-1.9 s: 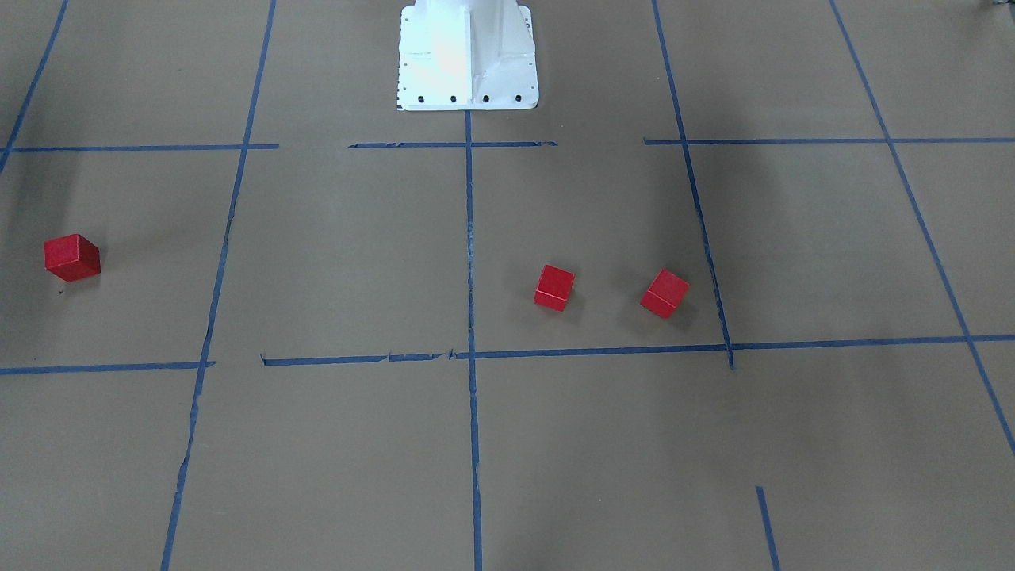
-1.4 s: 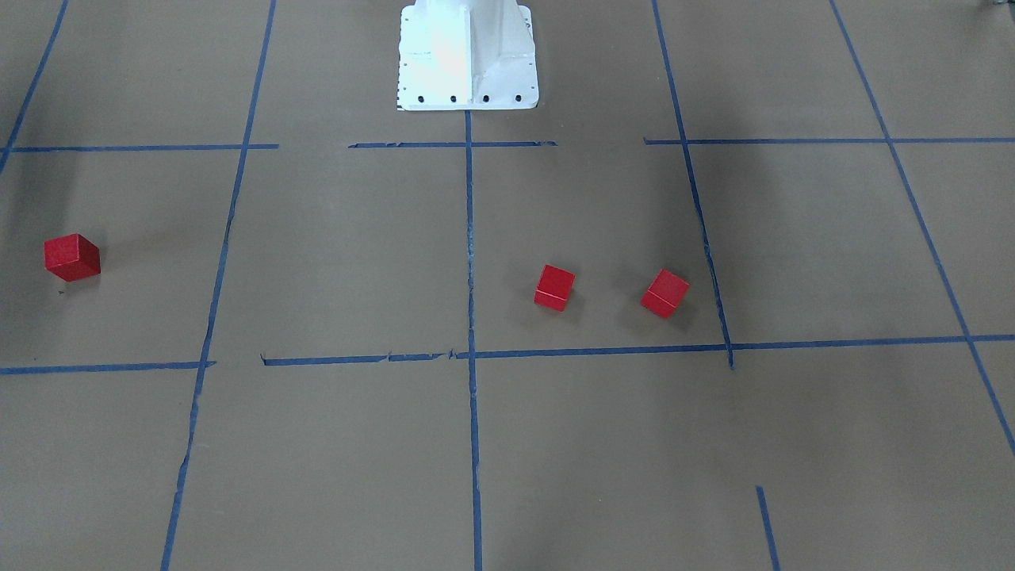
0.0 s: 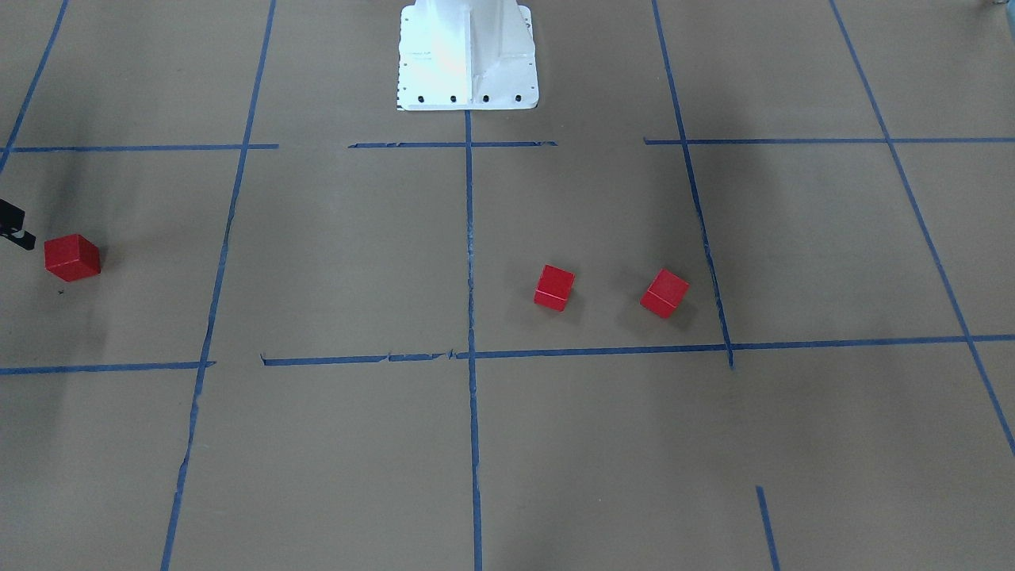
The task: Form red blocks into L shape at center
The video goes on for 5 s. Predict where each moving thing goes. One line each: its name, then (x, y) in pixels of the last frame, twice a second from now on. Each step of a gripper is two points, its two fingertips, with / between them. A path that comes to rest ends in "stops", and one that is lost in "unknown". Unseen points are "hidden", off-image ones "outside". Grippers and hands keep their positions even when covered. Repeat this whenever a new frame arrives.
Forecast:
red cube: (71, 257) (71, 257) (71, 257) (76, 256) (85, 255) (232, 236) (356, 223) (457, 216) (465, 224) (471, 226) (474, 222)
robot's right gripper: (49, 247)/outside (90, 252)/(28, 269) (92, 249)/(32, 269) (93, 251)/(35, 270) (99, 255)/(64, 267) (235, 234)/(203, 247) (414, 209)/(381, 216) (494, 225)/(461, 227) (493, 232)/(461, 231) (488, 230)/(456, 229) (490, 224)/(459, 224)

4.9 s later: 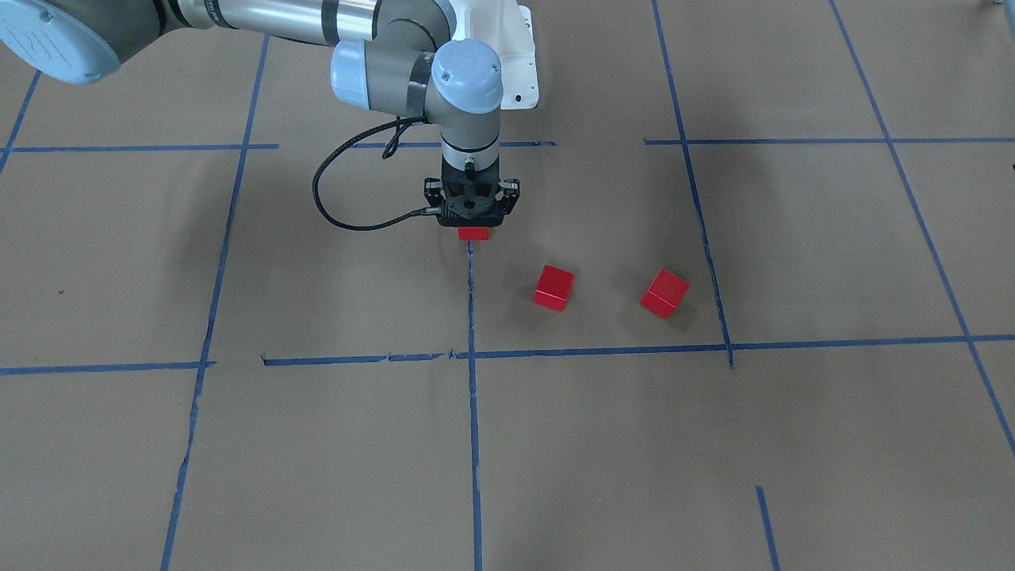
robot's left gripper: outside outside outside/(965, 176) (828, 230)/(772, 203) (697, 255)/(645, 224) (634, 286)/(580, 260) (601, 282)/(548, 260) (591, 291)/(540, 270) (588, 300)/(537, 279) (579, 300)/(531, 280) (554, 292)/(524, 282)
robot's right gripper: (490, 224)/(459, 224) (498, 221)/(449, 220) (485, 187)/(425, 194) (406, 154)/(346, 163) (379, 153)/(318, 161) (356, 167)/(293, 174) (340, 171)/(278, 176) (335, 174)/(273, 178) stops

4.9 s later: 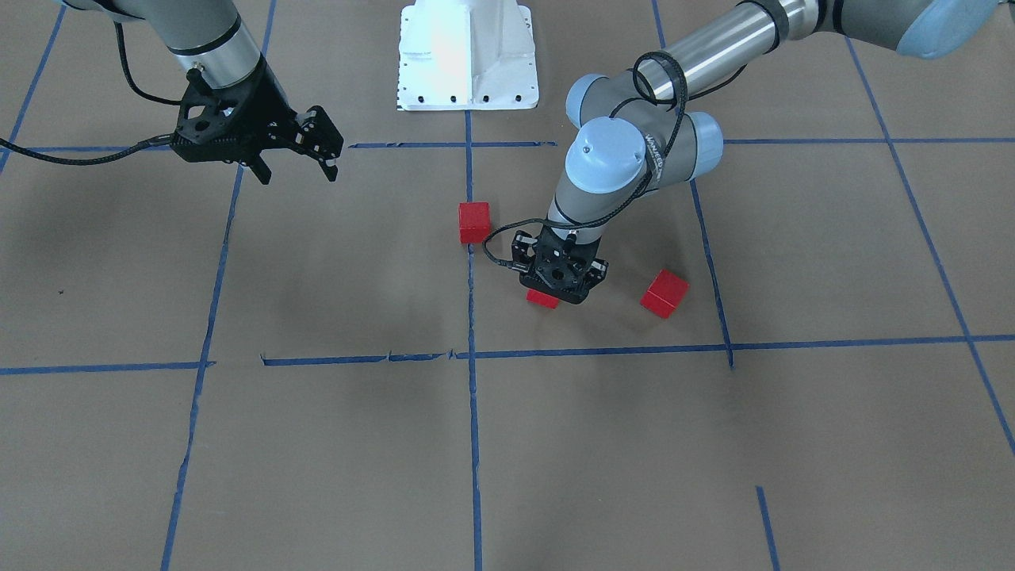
red cube: (546, 285) (516, 272) (487, 258) (476, 248) stops
robot's left gripper: (558, 293)/(527, 282) (523, 284)/(490, 278) (500, 261)/(469, 261) (490, 250)/(458, 250) (491, 249)/(459, 249) (497, 246)/(444, 245) (510, 227)/(454, 223) (602, 228)/(544, 225) (669, 243)/(614, 253) (690, 246)/(645, 269) (684, 271)/(648, 301)

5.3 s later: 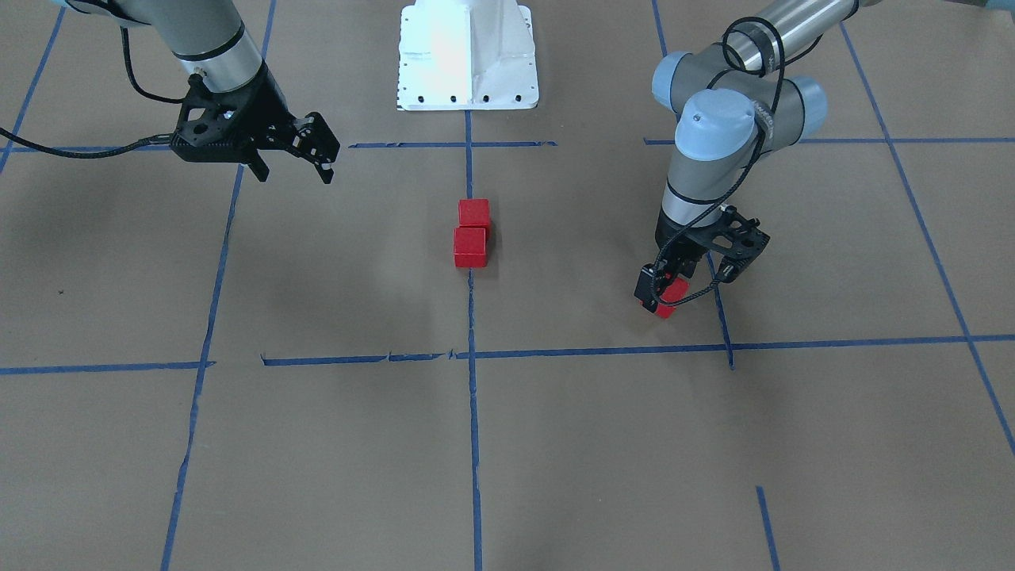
red cube: (665, 293) (661, 294) (658, 295) (601, 274) (551, 255) (534, 249) (517, 243) (509, 242) (507, 247) stops
robot's left gripper: (685, 278)/(651, 310) (683, 283)/(653, 311) (660, 290)/(640, 309) (600, 269)/(589, 293) (553, 238)/(551, 264) (521, 223)/(522, 249) (514, 227)/(516, 253) (510, 232)/(512, 258) stops
robot's right gripper: (327, 179)/(268, 178) (327, 180)/(267, 179) (318, 184)/(259, 181) (290, 196)/(231, 190) stops

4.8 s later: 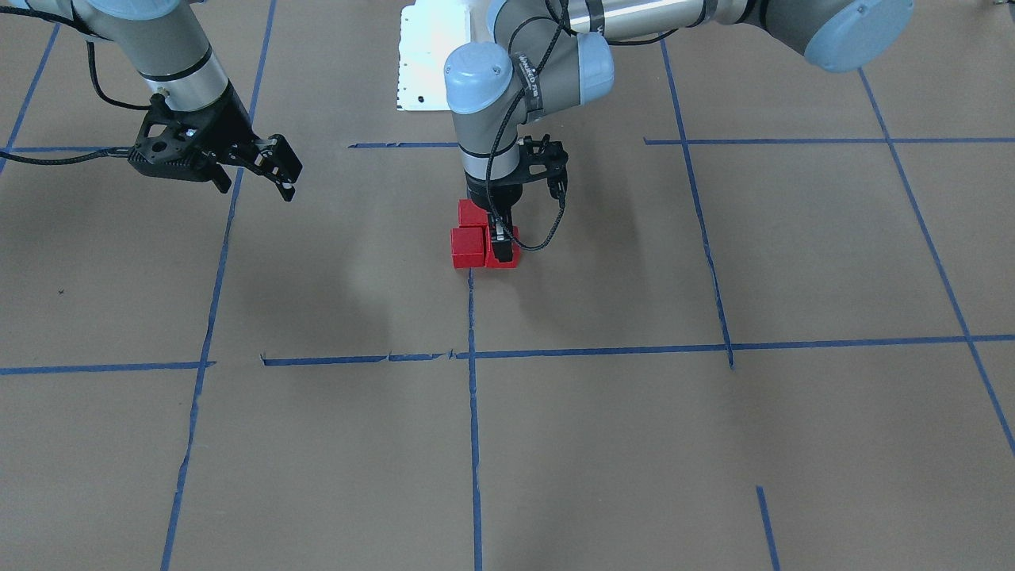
robot's left gripper: (505, 236)/(506, 262) (504, 225)/(505, 267) (509, 217)/(505, 260) (591, 206)/(569, 245) (727, 202)/(687, 233) (892, 203)/(836, 222) outside/(984, 183) outside outside outside outside
robot's right gripper: (288, 197)/(229, 190) (288, 198)/(229, 190) (287, 198)/(229, 191) (250, 213)/(190, 203) (150, 234)/(88, 223) (32, 247)/outside outside outside outside outside outside

